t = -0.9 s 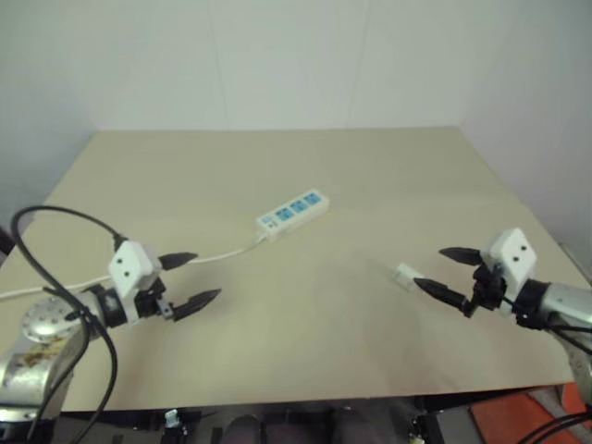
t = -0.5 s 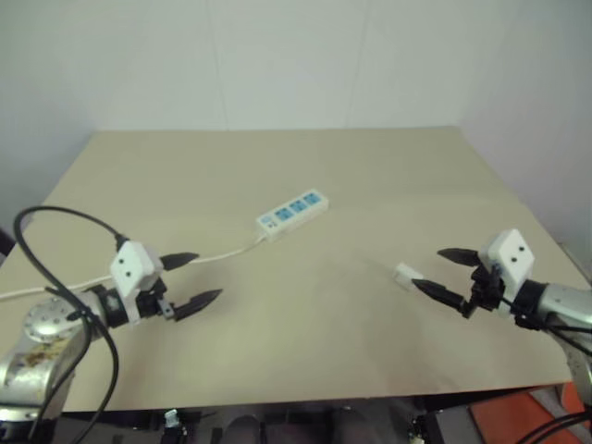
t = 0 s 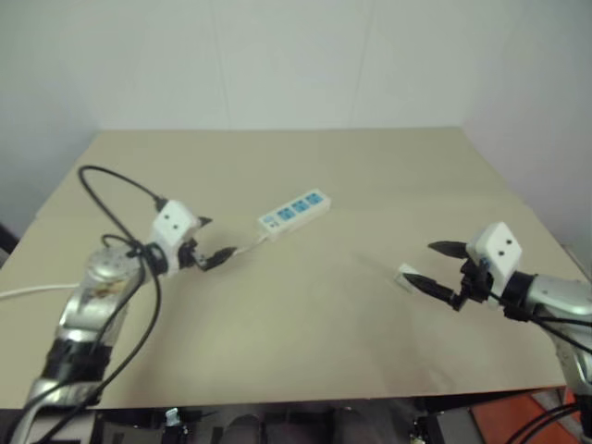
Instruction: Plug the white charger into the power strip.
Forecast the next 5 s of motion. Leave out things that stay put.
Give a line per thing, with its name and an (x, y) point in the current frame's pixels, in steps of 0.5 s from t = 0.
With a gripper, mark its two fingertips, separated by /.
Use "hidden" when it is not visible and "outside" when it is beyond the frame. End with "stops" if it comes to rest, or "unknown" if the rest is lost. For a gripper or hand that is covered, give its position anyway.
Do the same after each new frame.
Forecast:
white power strip with blue sockets: (292, 214) (289, 239) (286, 265) (284, 280) (284, 280) (284, 280) (295, 285) (320, 311) (325, 316) stops
left gripper: (213, 220)/(238, 247) (219, 256)/(235, 275) (225, 291)/(233, 304) (232, 292)/(242, 315) (258, 273)/(273, 304) (258, 278)/(274, 309) (266, 280)/(281, 306) (288, 295)/(293, 329) (293, 298)/(297, 334) stops
right gripper: (427, 245)/(401, 274) (427, 245)/(400, 275) (426, 246)/(399, 275) (422, 244)/(396, 273) (418, 243)/(393, 273) (417, 244)/(392, 275) (415, 235)/(390, 264) (415, 218)/(389, 241) (411, 249)/(388, 270) (405, 266)/(387, 288) (406, 266)/(394, 284)

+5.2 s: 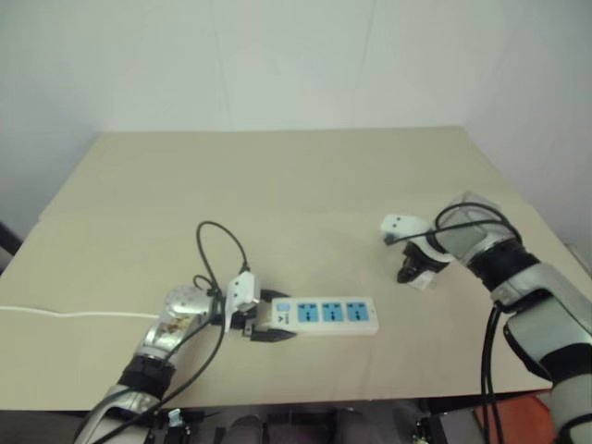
white charger: (419, 276) (348, 228) (303, 282) (298, 287) (298, 286) (298, 289) (301, 294) stops
left gripper: (293, 297)/(298, 334) (293, 297)/(298, 333) (290, 295)/(294, 331) (289, 295)/(293, 331) (289, 295)/(293, 331) (289, 295)/(293, 331) (288, 296)/(293, 332) (286, 297)/(291, 332) (284, 297)/(288, 333) (280, 292)/(280, 332) (246, 289)/(247, 330)
right gripper: (408, 265)/(398, 281) (333, 216)/(328, 227) (291, 267)/(288, 279) (284, 274)/(282, 289) (285, 272)/(282, 287) (285, 276)/(282, 291) (290, 281)/(287, 297) (295, 283)/(292, 304) (303, 283)/(298, 312) (313, 278)/(310, 314) (388, 254)/(382, 290)

